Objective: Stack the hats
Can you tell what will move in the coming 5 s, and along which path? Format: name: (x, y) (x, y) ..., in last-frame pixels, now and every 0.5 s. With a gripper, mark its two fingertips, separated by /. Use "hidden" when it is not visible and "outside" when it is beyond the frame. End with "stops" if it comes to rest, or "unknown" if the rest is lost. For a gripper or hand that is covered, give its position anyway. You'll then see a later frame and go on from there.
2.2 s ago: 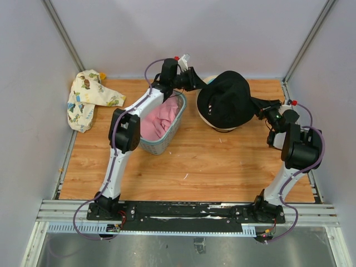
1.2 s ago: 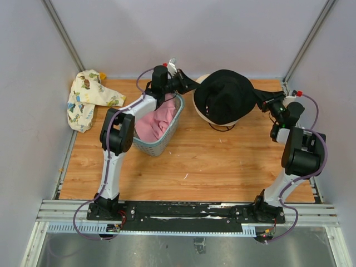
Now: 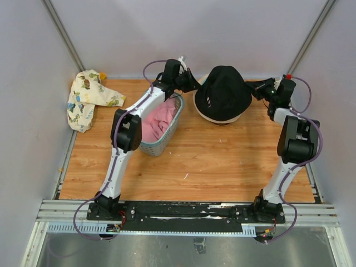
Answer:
black bucket hat: (224, 95) (224, 96) (224, 95) (224, 95) (224, 95) (224, 96) (224, 97) (224, 99) (224, 99) (223, 100) (223, 105)
cream bucket hat: (219, 98) (220, 100) (222, 102) (222, 102) (222, 102) (222, 102) (222, 102) (221, 102) (221, 102) (221, 102) (220, 105)
robot's left gripper: (201, 87)/(201, 87) (201, 90)/(201, 90) (201, 97)/(201, 97) (200, 97)/(200, 97) (201, 97)/(201, 97) (201, 98)/(201, 98) (201, 97)/(201, 97) (202, 95)/(202, 95) (203, 94)/(203, 94) (202, 94)/(202, 94) (206, 89)/(206, 89)
robot's right gripper: (246, 83)/(246, 83) (243, 92)/(243, 93) (245, 101)/(245, 102) (262, 98)/(263, 105) (258, 91)/(258, 97) (247, 90)/(248, 93) (248, 99)/(248, 99) (245, 105)/(245, 105) (245, 106)/(245, 106) (245, 106)/(246, 107) (237, 120)/(237, 120)

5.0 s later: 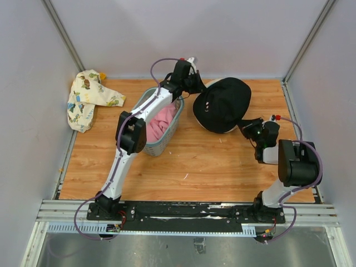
robot's left gripper: (206, 89)/(206, 89) (206, 88)/(206, 88) (206, 89)/(206, 89) (206, 90)/(206, 90) (206, 90)/(206, 90) (206, 91)/(206, 91) (206, 91)/(206, 91) (202, 95)/(206, 95) (197, 90)/(204, 88) (180, 76)/(190, 74) (162, 80)/(173, 81)
robot's right gripper: (236, 121)/(236, 121) (243, 118)/(246, 124) (257, 102)/(261, 110) (251, 90)/(255, 96) (249, 89)/(249, 91) (248, 97)/(248, 97) (246, 103)/(246, 103) (245, 106)/(247, 109) (252, 106)/(254, 111) (256, 109)/(259, 116) (257, 112)/(261, 118)

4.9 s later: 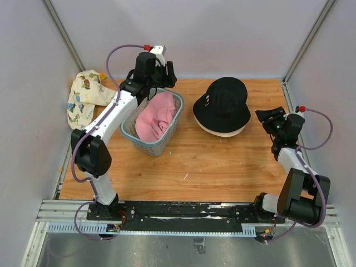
pink bucket hat: (156, 118) (156, 118) (156, 118) (156, 118) (156, 118) (156, 118) (153, 113) (154, 105) (168, 95) (174, 96) (181, 96)
robot's left gripper: (164, 78)/(175, 78) (160, 88)/(171, 90) (164, 91)/(172, 94) (163, 92)/(172, 95) (162, 94)/(171, 97) (166, 100)/(166, 100) (160, 86)/(160, 86) (156, 76)/(156, 76) (165, 67)/(165, 67) (170, 68)/(170, 68) (172, 68)/(172, 68)
robot's right gripper: (257, 111)/(261, 118) (256, 114)/(260, 120) (256, 115)/(260, 121) (256, 116)/(260, 122) (255, 116)/(259, 122) (256, 115)/(260, 122) (252, 112)/(258, 118) (220, 110)/(230, 110) (194, 114)/(204, 110) (186, 112)/(197, 107) (194, 106)/(195, 106)

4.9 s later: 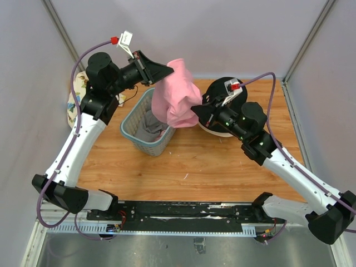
pink bucket hat: (176, 97) (209, 93) (241, 95) (234, 92) (231, 94) (227, 100) (225, 102) (223, 103) stops
robot's left gripper: (172, 69)/(172, 69) (185, 67)/(185, 67) (215, 70)/(215, 70) (210, 69)/(210, 69) (204, 75)/(204, 75) (200, 84)/(200, 84) (200, 89)/(200, 89) (201, 88)/(201, 88) (203, 86)/(203, 86) stops
robot's right gripper: (193, 107)/(193, 107) (221, 86)/(222, 86) (249, 76)/(249, 76) (242, 73)/(242, 73) (236, 76)/(237, 77) (235, 80)/(240, 82) (247, 82)/(257, 87) (249, 89)/(256, 95) (246, 86)/(250, 92) (245, 85)/(246, 87) (246, 81)/(246, 81)

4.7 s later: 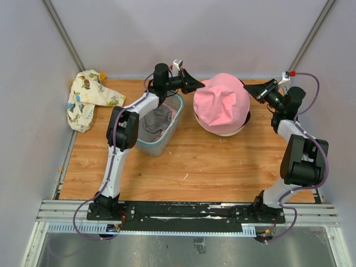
robot's left gripper: (204, 86)/(204, 86) (202, 85)/(203, 83) (191, 83)/(191, 78) (190, 83)/(190, 79) (191, 88)/(193, 85) (195, 94)/(198, 92) (197, 96)/(201, 93) (200, 98)/(203, 94) (202, 98)/(204, 94) (203, 95)/(203, 95) (196, 95)/(196, 95)
robot's right gripper: (244, 86)/(244, 86) (247, 80)/(247, 81) (248, 83)/(248, 83) (249, 90)/(249, 90) (249, 96)/(249, 97) (245, 99)/(246, 100) (244, 101)/(244, 101) stops

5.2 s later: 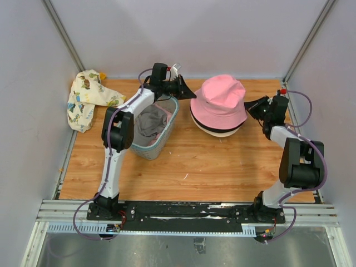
black bucket hat: (219, 107) (220, 107) (220, 108) (221, 108) (223, 110) stops
pink bucket hat: (220, 103) (220, 104) (220, 105) (220, 105) (223, 107) (224, 107) (224, 110) (225, 111) (226, 110) stops
teal plastic basket: (151, 126) (151, 126) (150, 127) (149, 128) (149, 128) (149, 128) (149, 128) (149, 128) (149, 128) (146, 129) (143, 131)
grey hat: (150, 126) (150, 126) (149, 127) (147, 129) (147, 129) (147, 129) (147, 129) (147, 129) (147, 129) (145, 131) (141, 133)
robot's left gripper: (195, 97)/(195, 97) (196, 100)/(196, 100) (197, 103)/(197, 103) (197, 107)/(197, 107) (200, 109)/(200, 109) (201, 110)/(201, 110) (201, 111)/(201, 111) (202, 112)/(202, 112) (202, 113)/(202, 113) (202, 115)/(203, 114) (195, 109)/(198, 107)
robot's right gripper: (244, 104)/(244, 104) (244, 106)/(244, 106) (248, 107)/(249, 109) (256, 111)/(260, 119) (251, 114)/(253, 121) (245, 114)/(246, 119) (245, 121)/(245, 122) (246, 123)/(246, 123) (250, 119)/(250, 119) (252, 113)/(252, 114) (253, 111)/(254, 115)

